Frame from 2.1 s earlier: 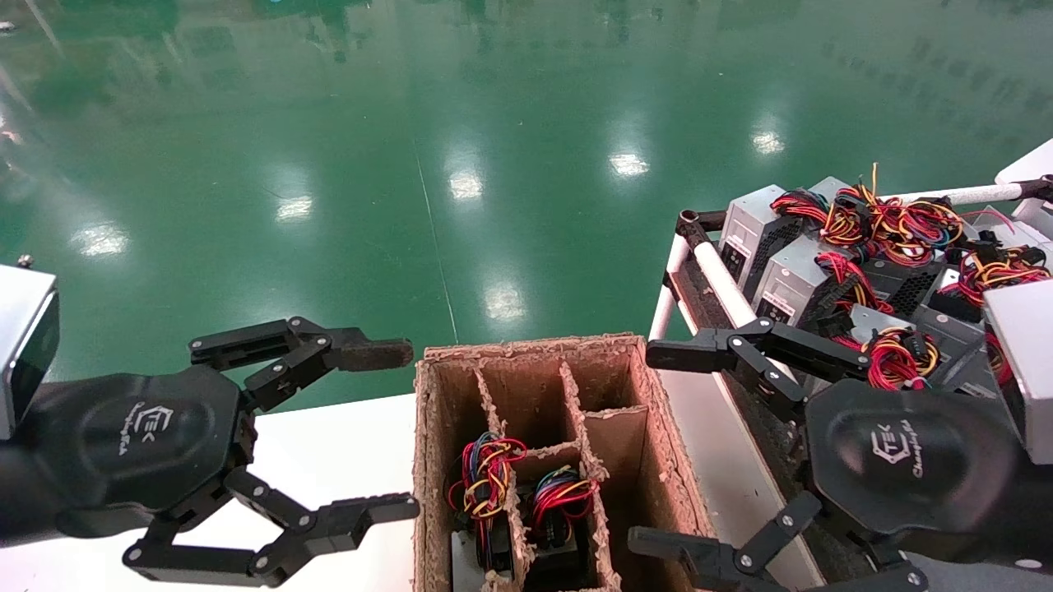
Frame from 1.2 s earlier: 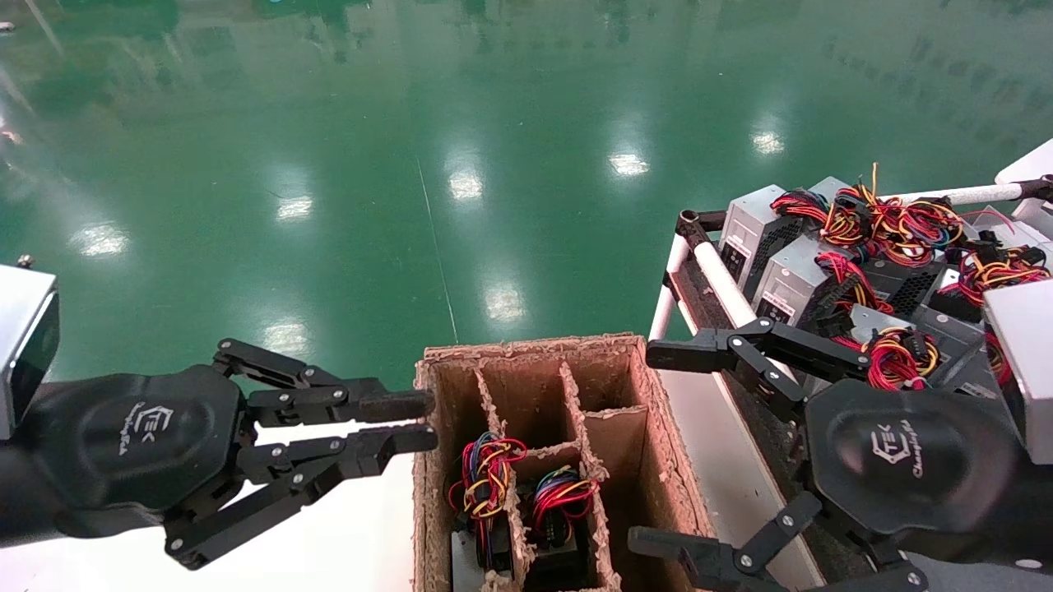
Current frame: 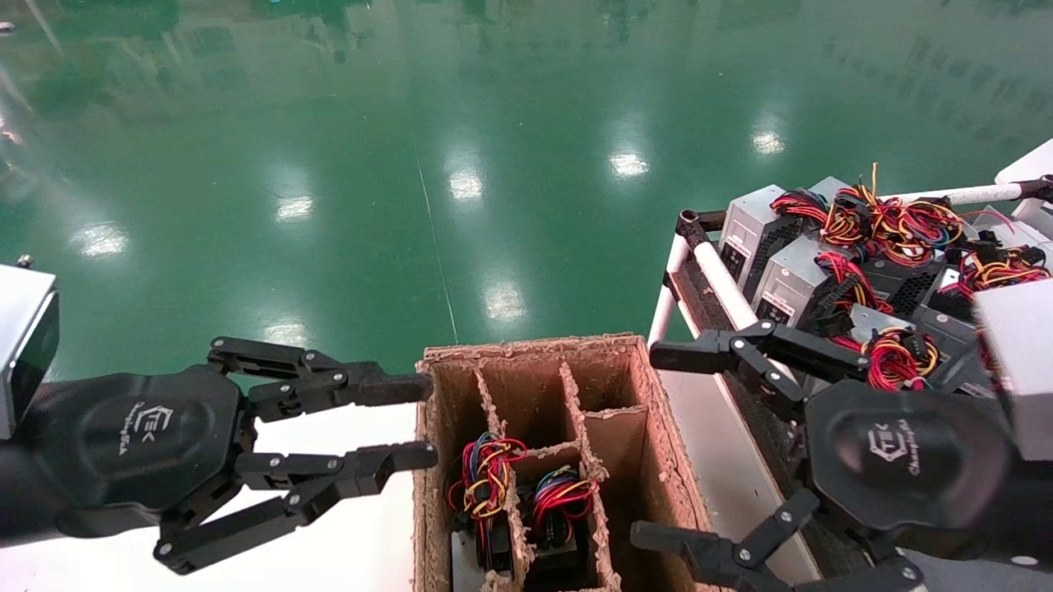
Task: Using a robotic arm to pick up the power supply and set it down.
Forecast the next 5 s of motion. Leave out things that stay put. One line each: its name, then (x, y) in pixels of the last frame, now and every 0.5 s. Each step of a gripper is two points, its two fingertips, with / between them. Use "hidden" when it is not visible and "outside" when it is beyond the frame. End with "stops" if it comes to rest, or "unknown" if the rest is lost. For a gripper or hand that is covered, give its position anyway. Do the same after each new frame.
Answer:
grey power supply with coloured cables: (487, 526) (487, 526) (487, 526) (487, 526) (486, 531) (484, 540) (483, 536) (504, 464) (607, 353) (916, 281) (987, 356)
robot's left gripper: (435, 441)/(434, 404) (425, 478)/(425, 374) (406, 514)/(409, 351) (398, 525)/(404, 345) stops
robot's right gripper: (629, 529)/(642, 395) (567, 495)/(591, 410) (495, 496)/(523, 427) (463, 509)/(491, 439) (473, 529)/(492, 470) (477, 525)/(487, 494) (483, 502)/(486, 492) (495, 419)/(498, 411) (670, 202)/(672, 195) outside outside

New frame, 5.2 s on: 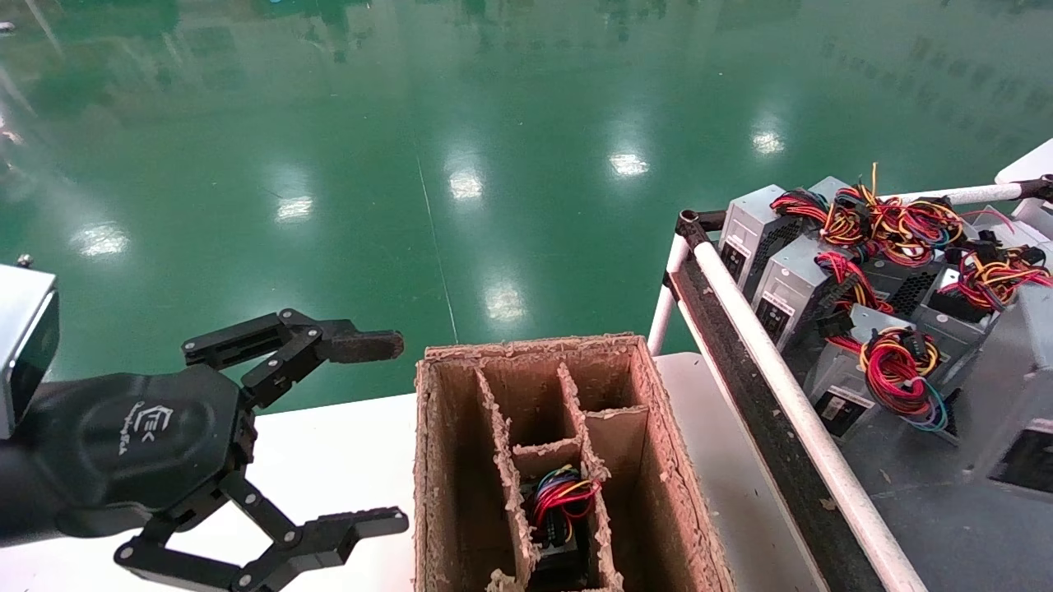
grey power supply with coloured cables: (1020, 391) (995, 426) (962, 400) (950, 391) (942, 387) (950, 400) (954, 411) stops
robot's right gripper: outside outside outside outside outside outside outside outside outside (1020, 260)/outside unknown

